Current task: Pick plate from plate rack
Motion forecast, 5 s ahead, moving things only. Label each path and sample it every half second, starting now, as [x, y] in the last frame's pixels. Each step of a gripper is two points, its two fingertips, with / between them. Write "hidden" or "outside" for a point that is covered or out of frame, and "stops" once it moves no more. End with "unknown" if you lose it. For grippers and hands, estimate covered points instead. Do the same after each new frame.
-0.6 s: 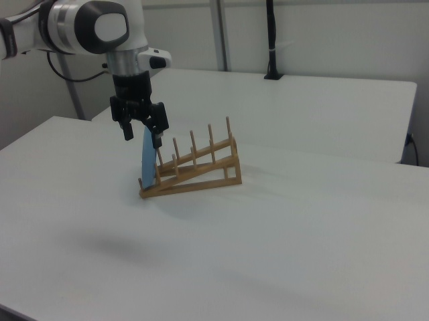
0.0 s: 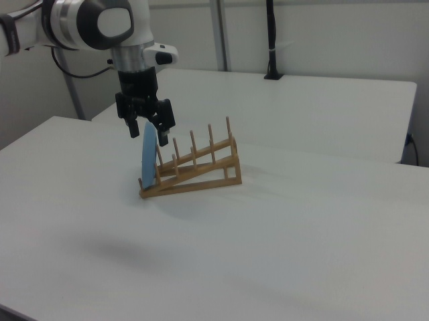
blue plate: [149, 155] [149, 155] [149, 155] [149, 155] [149, 155] [150, 154] [150, 152] [151, 150] [149, 144] [145, 138] [143, 137]
gripper: [164, 146]/[138, 138] [164, 144]/[137, 137] [165, 141]/[137, 135] [165, 113]/[139, 113] [151, 112]/[131, 118] [158, 120]/[142, 127] [158, 125]/[144, 131] [156, 128]/[154, 129] [157, 125]/[155, 127] [155, 111]/[154, 112] [152, 107]/[150, 109]

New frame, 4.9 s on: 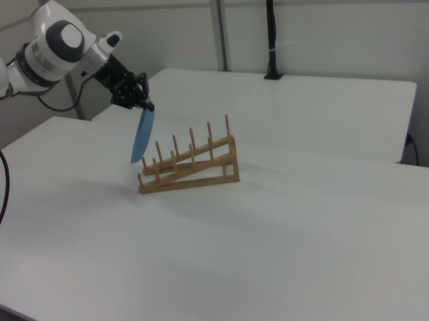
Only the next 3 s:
blue plate: [143, 132] [144, 155] [146, 178] [162, 208] [181, 232] [185, 238] [185, 238]
gripper: [153, 109]/[152, 110] [140, 101]/[138, 101] [162, 148]/[160, 147] [202, 215]/[199, 214] [223, 246]/[217, 244] [241, 241]/[211, 232] [174, 167]/[145, 160]

